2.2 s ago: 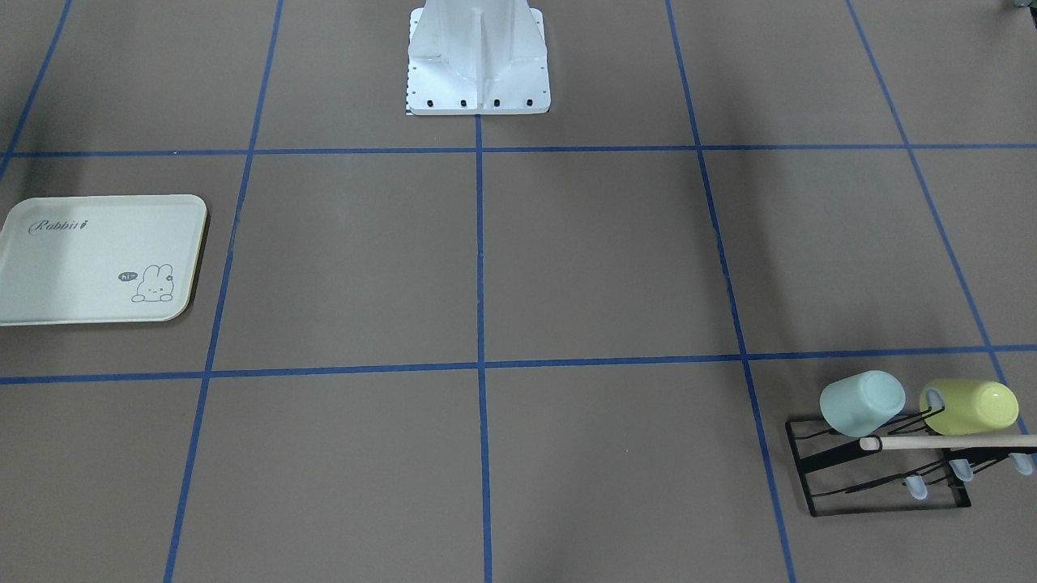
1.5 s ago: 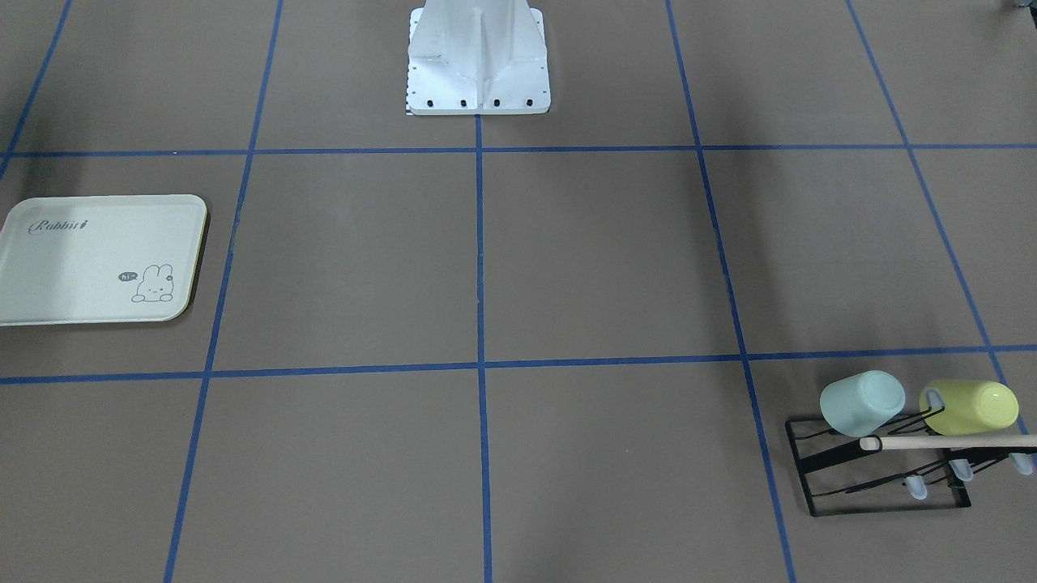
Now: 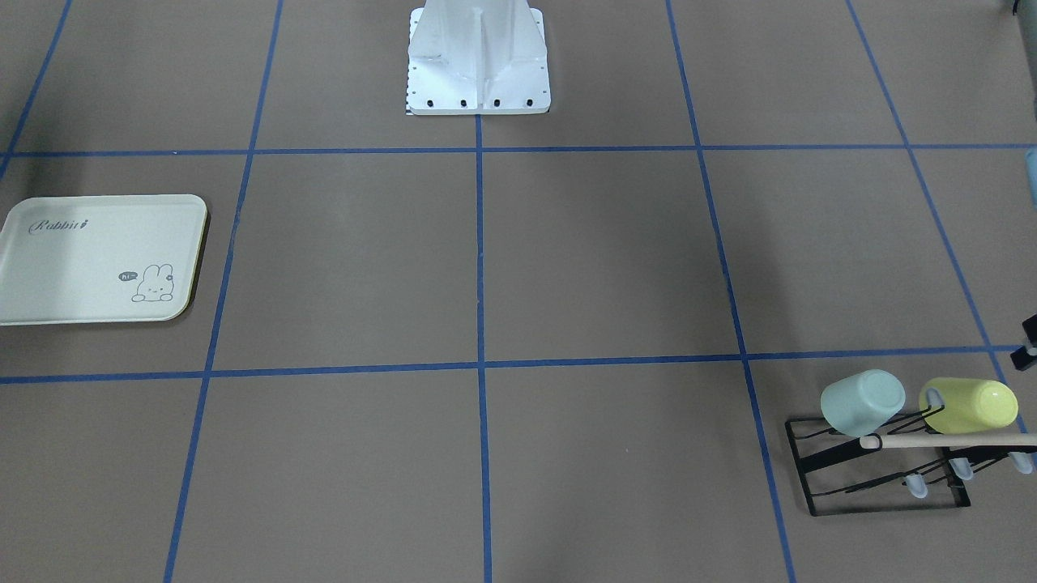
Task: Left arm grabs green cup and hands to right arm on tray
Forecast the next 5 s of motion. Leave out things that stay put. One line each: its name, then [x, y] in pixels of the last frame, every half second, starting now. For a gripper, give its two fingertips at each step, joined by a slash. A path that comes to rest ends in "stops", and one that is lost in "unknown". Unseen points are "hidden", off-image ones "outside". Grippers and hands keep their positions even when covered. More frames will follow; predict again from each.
pale green cup: [862, 403] [862, 403] [862, 403] [862, 403] [862, 403] [862, 403] [863, 403] [865, 395] [869, 365] [872, 336] [861, 312]
robot's left gripper: outside/[1019, 365] [998, 419]/[920, 404] [925, 415]/[850, 406] [916, 403]/[844, 395] [903, 398]/[834, 390] [902, 397]/[836, 389] [894, 398]/[843, 392] [901, 392]/[851, 385] [923, 343]/[868, 336] [932, 316]/[874, 308] [896, 301]/[843, 292]

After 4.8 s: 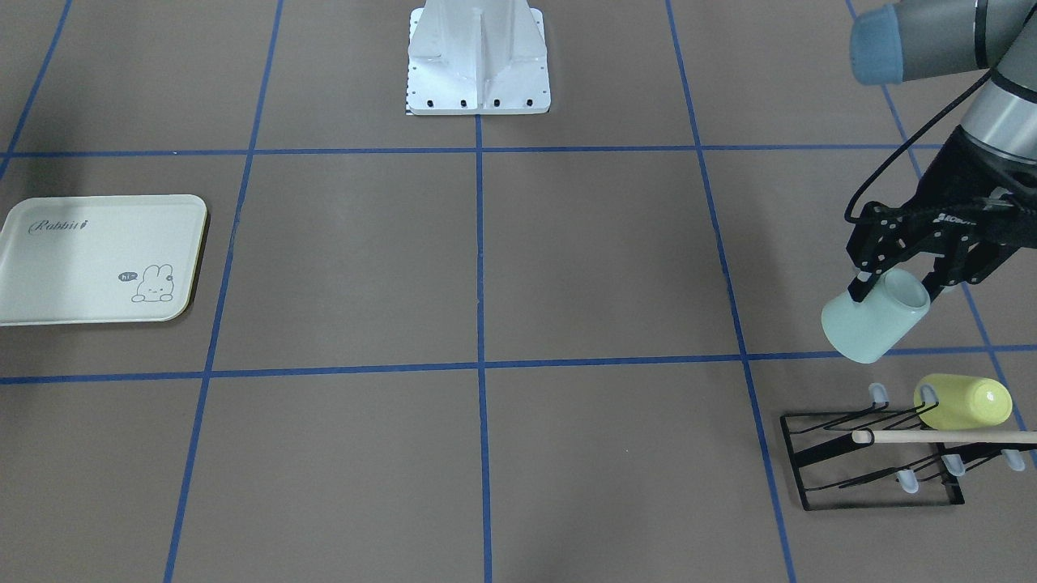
pale green cup: [875, 316] [828, 303] [741, 265] [632, 201] [537, 128] [495, 84] [460, 42] [460, 11] [456, 10] [452, 13] [448, 13]
robot's left gripper: [912, 307]/[856, 297] [861, 291]/[816, 284] [769, 258]/[736, 247] [654, 192]/[629, 170] [564, 129]/[541, 103] [526, 100]/[501, 75] [492, 49]/[470, 23] [485, 7]/outside outside [481, 8]/outside [471, 12]/outside
robot's right gripper: outside outside [16, 262]/outside [109, 214]/[75, 242] [204, 152]/[171, 193] [287, 68]/[267, 132] outside/[322, 75] outside/[334, 29] outside/[335, 9] outside/[354, 5] outside/[395, 4]

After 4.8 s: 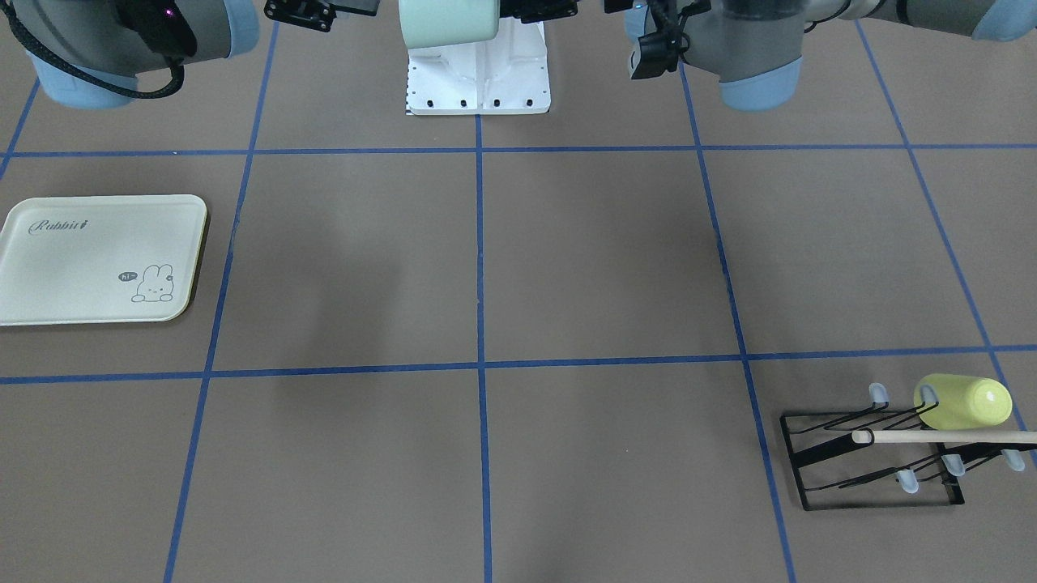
pale green cup: [449, 15] [447, 10] [445, 5] [444, 2] [444, 4] [444, 7] [438, 14] [424, 25] [387, 98] [337, 166] [273, 220]
robot's left gripper: [473, 12]/outside [470, 5]/outside outside outside outside outside outside [491, 15]/outside [535, 76]/[512, 31] [585, 154]/[546, 124] [658, 216]/[607, 197]
robot's right gripper: outside/[381, 4] outside/[413, 7] outside/[418, 8] outside/[424, 5] outside outside outside outside [389, 64]/[388, 66] [352, 170]/[351, 171] [302, 227]/[300, 227]

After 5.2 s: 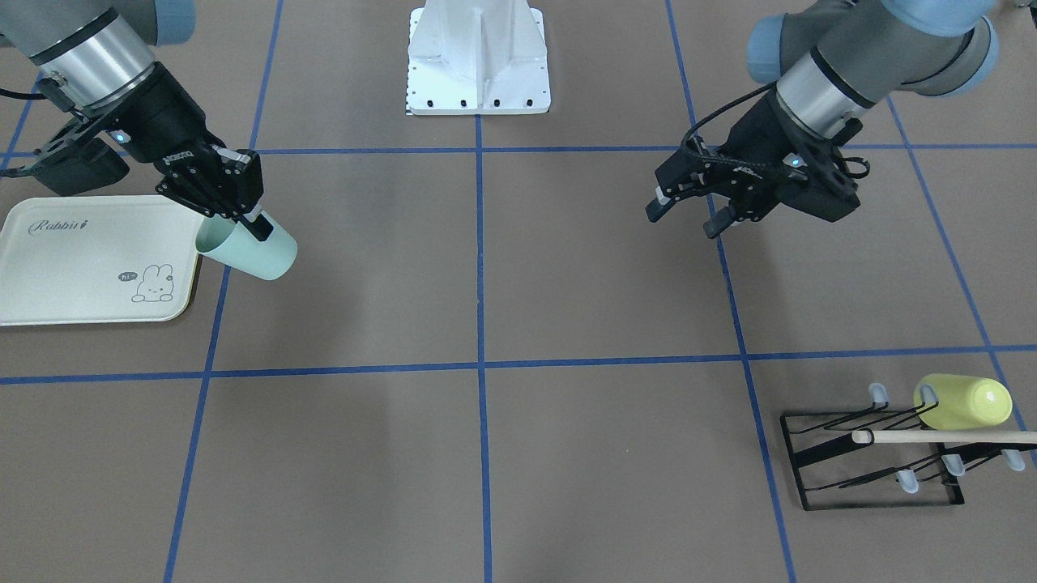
pale green cup: [246, 243] [177, 252] [129, 256] [84, 261] [38, 265] [51, 265] [70, 264] stops
robot's left gripper: [705, 233]/[651, 216] [839, 267]/[776, 251] [966, 267]/[894, 250] outside/[1027, 236] outside outside outside outside outside outside outside
robot's right gripper: [268, 237]/[266, 238] [205, 248]/[203, 248] [129, 237]/[127, 237] [81, 238]/[79, 239] [59, 256]/[57, 256] [71, 260]/[69, 260] [91, 255]/[80, 257] [96, 246]/[41, 254] [20, 227]/outside outside outside

